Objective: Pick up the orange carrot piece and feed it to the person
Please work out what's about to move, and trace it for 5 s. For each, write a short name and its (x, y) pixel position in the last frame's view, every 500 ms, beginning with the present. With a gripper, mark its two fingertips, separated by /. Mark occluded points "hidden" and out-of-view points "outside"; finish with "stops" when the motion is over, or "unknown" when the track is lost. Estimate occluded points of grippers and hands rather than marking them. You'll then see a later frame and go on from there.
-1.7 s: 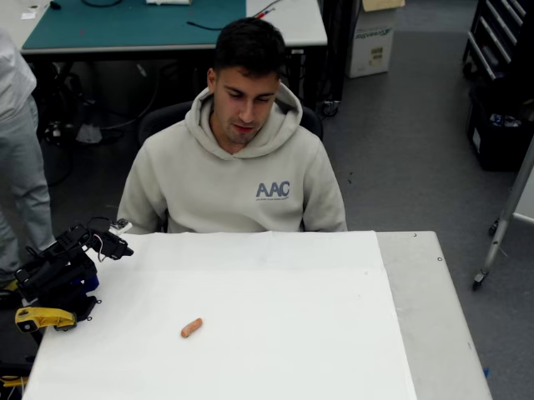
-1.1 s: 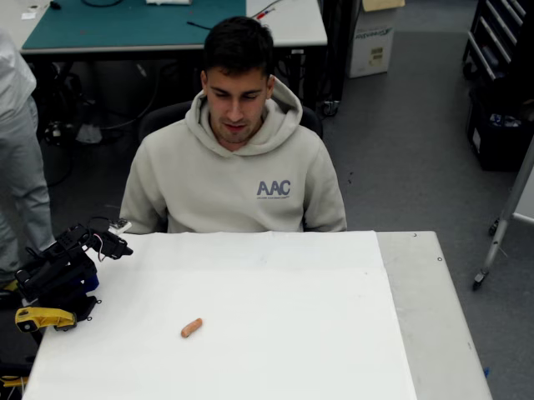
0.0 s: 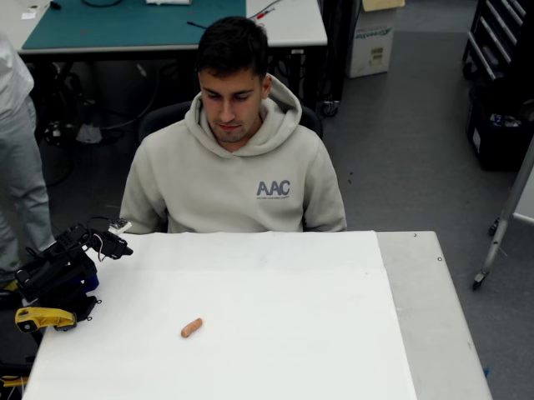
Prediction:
gripper: (137, 250)/(137, 250) (137, 250)/(137, 250) (137, 250)/(137, 250) (137, 250)/(137, 250) (137, 250)/(137, 250) (138, 242)/(138, 242) (150, 236)/(150, 236) (169, 255)/(169, 255) (185, 276)/(185, 276) (191, 297)/(191, 297) (190, 317)/(190, 317)

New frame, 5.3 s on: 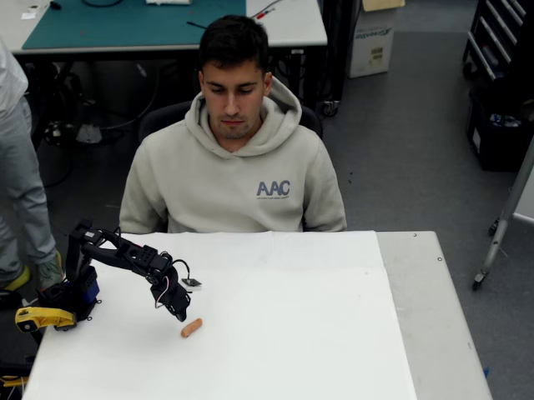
orange carrot piece: (192, 327) (192, 327) (192, 327) (192, 327) (192, 327) (191, 327) (190, 327) (190, 327) (206, 297) (233, 242) (239, 203)
gripper: (189, 320)/(189, 320) (190, 320)/(190, 320) (190, 321)/(195, 331) (190, 321)/(196, 331) (190, 324)/(195, 335) (194, 328)/(199, 338) (192, 329)/(195, 333) (193, 328)/(195, 333) (206, 302)/(209, 305) (238, 243)/(240, 244) (250, 202)/(252, 202)

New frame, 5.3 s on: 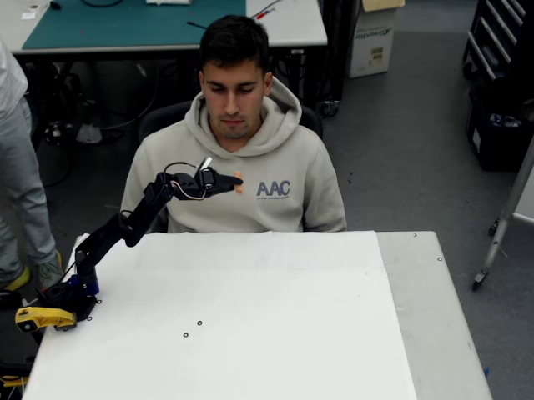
orange carrot piece: (239, 182) (227, 142) (229, 138) (230, 141) (230, 139) stops
gripper: (243, 181)/(245, 180) (230, 136)/(230, 134) (234, 137)/(232, 134) (234, 137)/(232, 134) (234, 137)/(232, 134) (233, 136)/(230, 130) (237, 139)/(233, 132) (244, 148)/(240, 143) (243, 148)/(243, 148) (255, 177)/(255, 177) (230, 178)/(230, 179)

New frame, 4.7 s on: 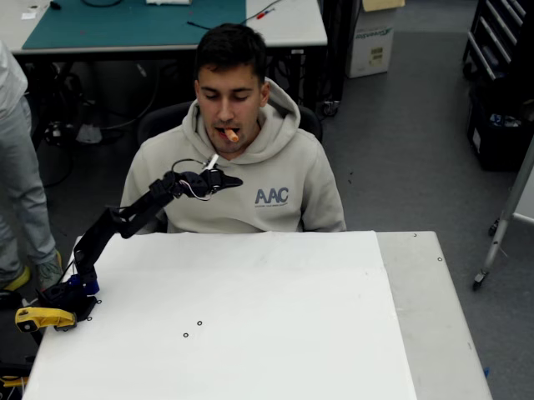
gripper: (246, 178)/(246, 178) (222, 185)/(223, 185) (194, 217)/(194, 217) (157, 234)/(157, 234) (141, 243)/(141, 244) (138, 253)/(138, 253) stops

